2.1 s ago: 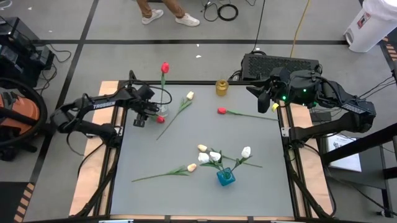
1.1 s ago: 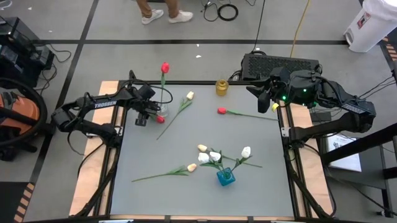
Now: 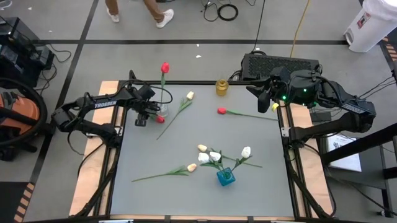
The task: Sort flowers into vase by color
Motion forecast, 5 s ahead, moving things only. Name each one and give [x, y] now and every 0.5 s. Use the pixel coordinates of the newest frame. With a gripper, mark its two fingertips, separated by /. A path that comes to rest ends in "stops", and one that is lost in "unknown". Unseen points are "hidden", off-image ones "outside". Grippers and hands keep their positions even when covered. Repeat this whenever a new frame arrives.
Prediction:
red tulip: [146, 113] [146, 114] [144, 115] [144, 117] [142, 119] [144, 115] [146, 108] [144, 96] [140, 82] [135, 82] [131, 81]
robot's left gripper: [150, 111]/[149, 117] [148, 115]/[148, 115] [144, 119]/[144, 119] [144, 119]/[144, 120] [144, 120]/[144, 120] [147, 118]/[147, 118] [150, 111]/[150, 111] [153, 97]/[153, 97] [146, 79]/[146, 79] [137, 68]/[137, 68] [127, 72]/[127, 72]

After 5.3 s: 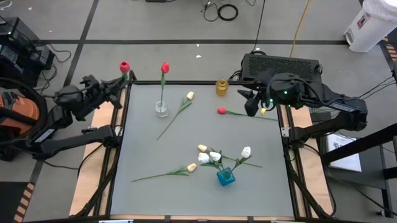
red tulip: [128, 81] [132, 81] [139, 81] [153, 81] [160, 82] [160, 81] [159, 80] [159, 80] [160, 81] [160, 82] [163, 86]
robot's left gripper: [125, 78]/[125, 78] [133, 79]/[133, 79] [139, 77]/[139, 77] [154, 75]/[154, 75] [160, 77]/[160, 77] [159, 75]/[159, 75] [159, 75]/[159, 75] [159, 75]/[159, 75] [159, 75]/[159, 76] [159, 76]/[159, 76] [161, 80]/[161, 80]

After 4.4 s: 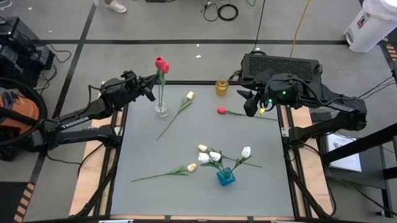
red tulip: [160, 81] [162, 84] [166, 93] [169, 95] stops
robot's left gripper: [159, 75]/[159, 76] [160, 79]/[161, 79] [160, 79]/[162, 82] [160, 79]/[163, 82] [155, 72]/[157, 76] [151, 69]/[152, 74] [148, 66]/[149, 71] [149, 69]/[150, 73] stops
robot's right gripper: [237, 91]/[241, 86] [237, 91]/[241, 86] [237, 91]/[241, 86] [238, 92]/[241, 86] [241, 94]/[244, 88] [260, 95]/[263, 90] [250, 99]/[252, 94] [235, 103]/[238, 98] [231, 111]/[234, 106] [227, 111]/[229, 107] [228, 111]/[230, 107]

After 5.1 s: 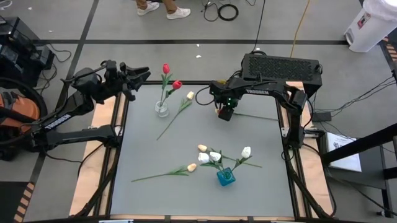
robot's right gripper: [229, 111]/[231, 107] [231, 115]/[233, 110] [234, 118]/[236, 114] [232, 117]/[234, 112] [228, 114]/[230, 109] [229, 112]/[232, 108] [228, 113]/[230, 108] [229, 113]/[231, 108] [228, 114]/[230, 110] stops

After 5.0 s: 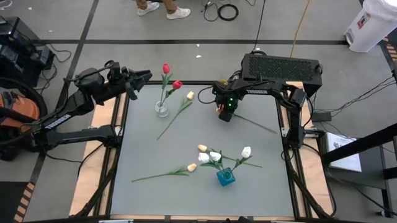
red tulip: [244, 119] [246, 120] [246, 120] [237, 112] [222, 99] [206, 88] [193, 89] [186, 89] [187, 90] [184, 95] [182, 98]
robot's left gripper: [151, 72]/[152, 75] [151, 72]/[152, 75] [151, 72]/[152, 75] [151, 72]/[152, 75] [151, 72]/[153, 76] [152, 73]/[153, 77] [156, 76]/[156, 80] [175, 84]/[175, 89] [183, 88]/[182, 93] stops
robot's right gripper: [229, 112]/[229, 112] [230, 113]/[230, 113] [229, 115]/[229, 115] [223, 106]/[223, 106] [214, 91]/[214, 91] [202, 76]/[202, 76] [193, 71]/[193, 71] [186, 74]/[186, 74] [186, 74]/[186, 74] [182, 82]/[182, 82] [180, 84]/[180, 84]

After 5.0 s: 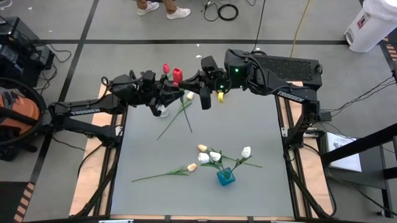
red tulip: [182, 98] [182, 100] [177, 96] [153, 87] [146, 83] [146, 81] [149, 79] [154, 78] [154, 79] [154, 79] [157, 84]
robot's left gripper: [186, 89]/[185, 93] [185, 91]/[185, 92] [182, 89]/[182, 89] [155, 80]/[155, 80] [146, 76]/[146, 76] [149, 75]/[149, 76] [149, 71]/[149, 71] [157, 71]/[157, 71] [155, 68]/[155, 68] [156, 71]/[156, 72] [155, 72]/[157, 73]
robot's right gripper: [180, 84]/[180, 84] [180, 84]/[180, 84] [180, 86]/[181, 83] [190, 84]/[191, 79] [220, 75]/[222, 70] [224, 80]/[227, 75] [223, 85]/[226, 80] stops

